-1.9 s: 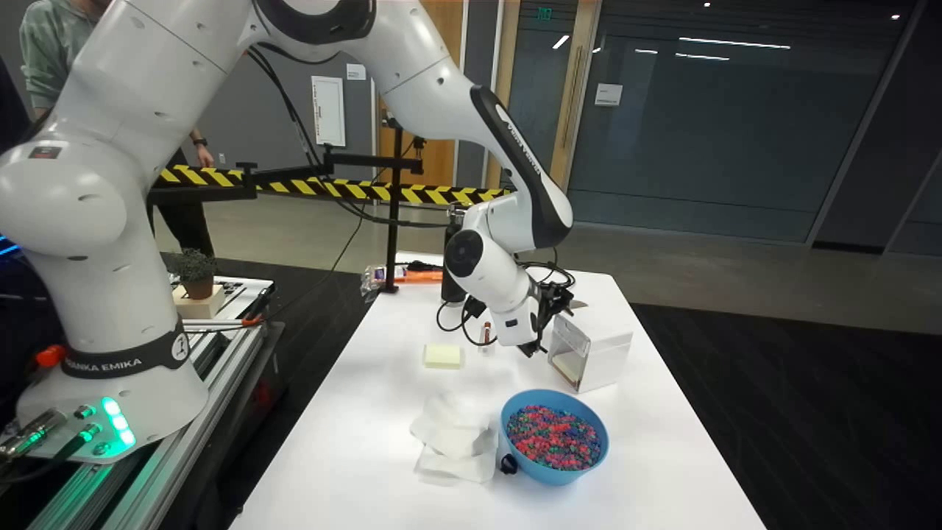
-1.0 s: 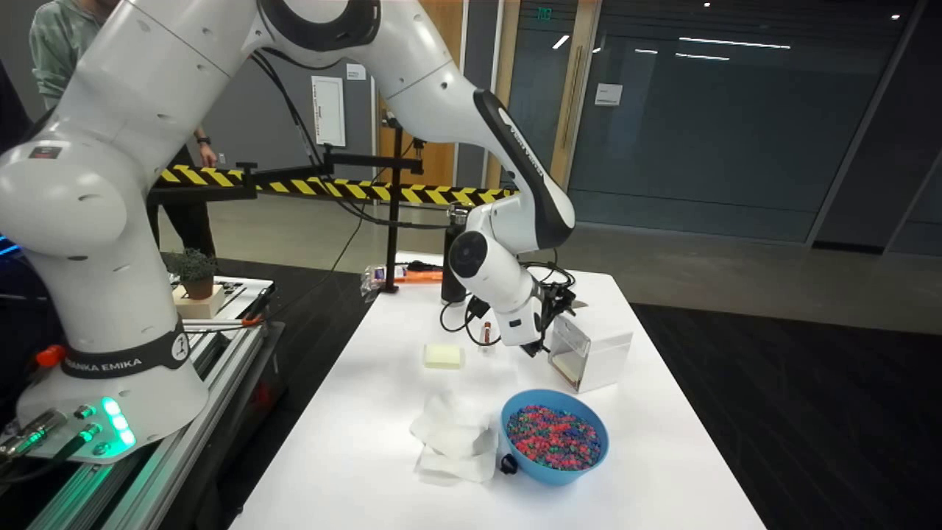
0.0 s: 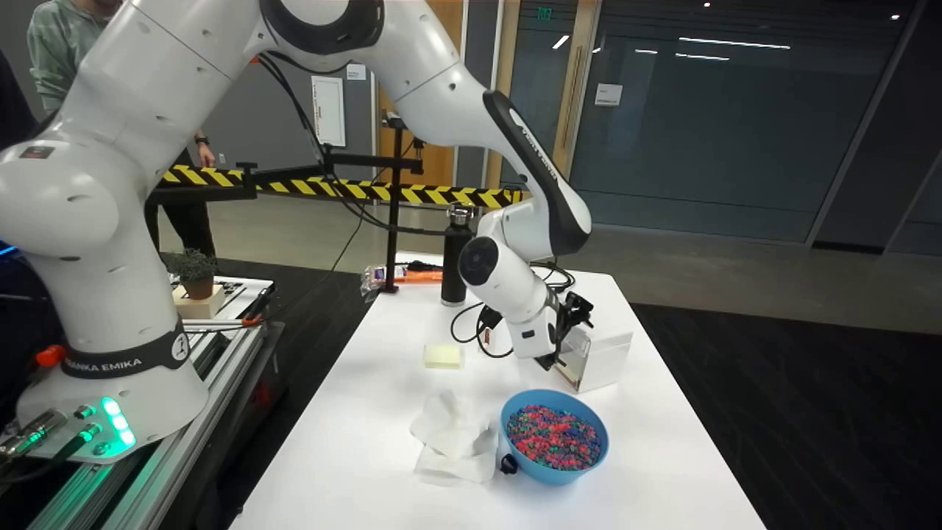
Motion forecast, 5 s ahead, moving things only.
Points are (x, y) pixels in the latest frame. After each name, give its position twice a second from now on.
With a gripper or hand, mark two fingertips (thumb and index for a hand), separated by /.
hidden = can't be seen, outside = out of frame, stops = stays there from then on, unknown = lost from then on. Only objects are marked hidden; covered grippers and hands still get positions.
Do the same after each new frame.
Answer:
gripper: (562, 362)/(587, 328) (560, 373)/(585, 337) (548, 376)/(574, 341) (538, 369)/(564, 334) (534, 364)/(559, 329) (533, 363)/(558, 328) (533, 363)/(558, 328) (532, 364)/(557, 329) (523, 365)/(548, 331) (515, 360)/(540, 326) (514, 350)/(538, 317)

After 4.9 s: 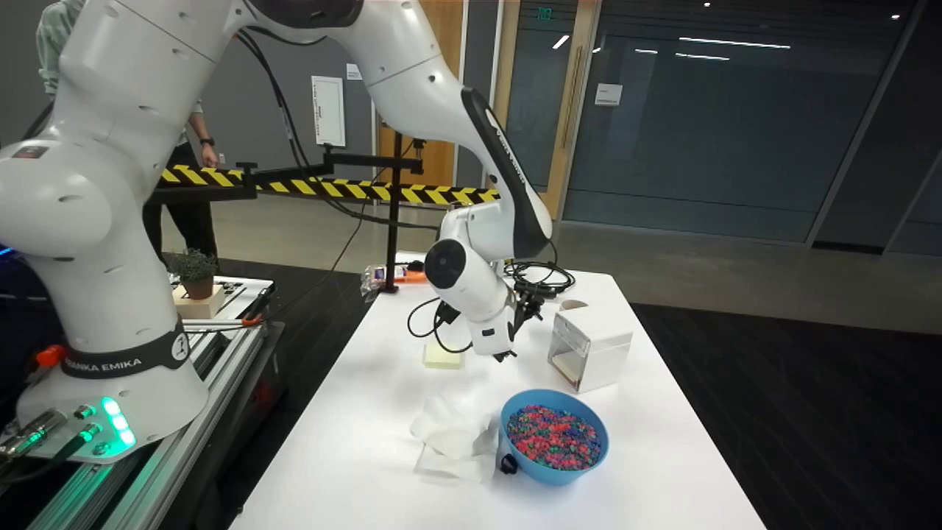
gripper: (513, 353)/(537, 320) (518, 342)/(542, 310) (526, 335)/(548, 303) (531, 334)/(554, 301) (535, 339)/(558, 305) (533, 343)/(557, 309) (534, 345)/(558, 312) (544, 341)/(568, 309) (564, 347)/(588, 313) (566, 360)/(591, 325) (564, 366)/(589, 330)

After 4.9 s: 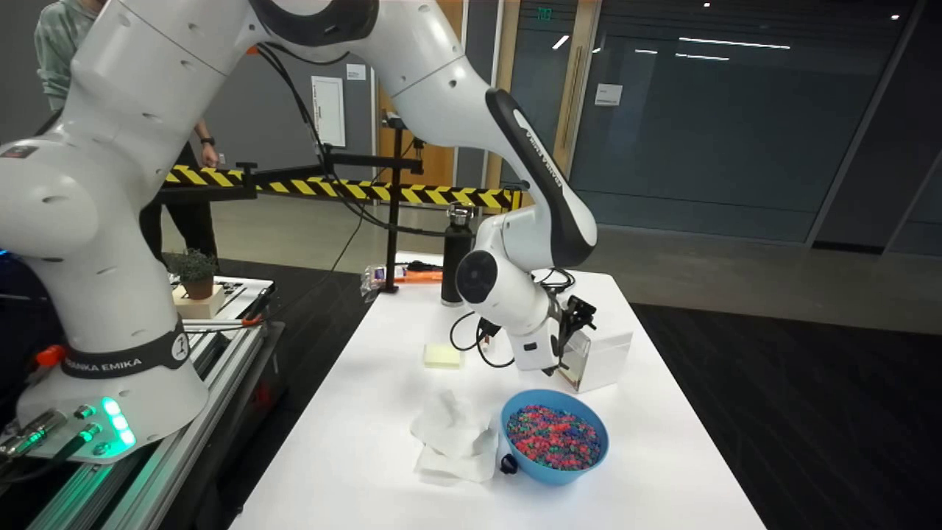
gripper: (564, 365)/(590, 329) (557, 371)/(582, 335) (545, 371)/(570, 334) (529, 373)/(553, 335) (506, 371)/(528, 334) stops

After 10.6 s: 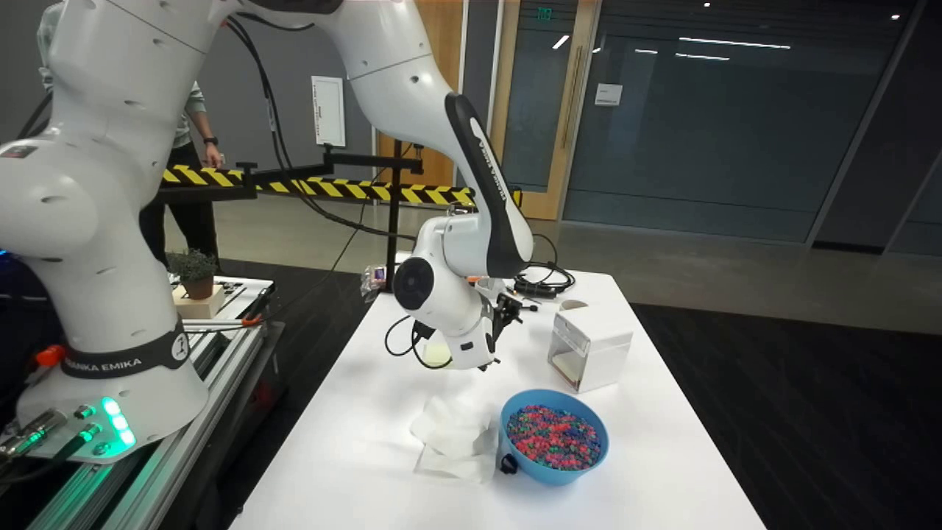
gripper: (496, 359)/(516, 323) (510, 364)/(531, 327) (527, 362)/(547, 324) (532, 361)/(552, 323) (536, 356)/(555, 318) (537, 355)/(555, 318) (544, 353)/(561, 316) (541, 360)/(560, 323) (544, 363)/(562, 326) (551, 363)/(569, 326) (550, 365)/(569, 329)

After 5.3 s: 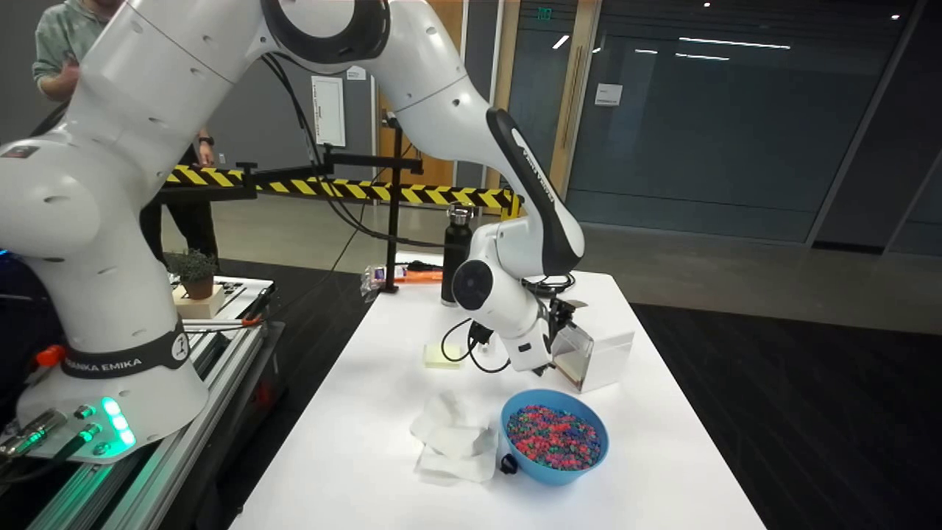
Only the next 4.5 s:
human hand on the left: (69, 57)/(81, 68) (71, 70)/(80, 79) (73, 83)/(80, 91) (73, 91)/(79, 98) (68, 82)/(75, 88) (46, 66)/(61, 76) (8, 56)/(36, 71) (4, 47)/(35, 65) (12, 29)/(32, 37) outside
gripper: (551, 365)/(570, 328) (556, 365)/(577, 329) (557, 363)/(579, 328) (556, 362)/(579, 328) (555, 361)/(579, 329) (555, 361)/(579, 329) (555, 361)/(579, 329) (558, 358)/(581, 328) (565, 353)/(575, 341) (559, 365)/(560, 364)

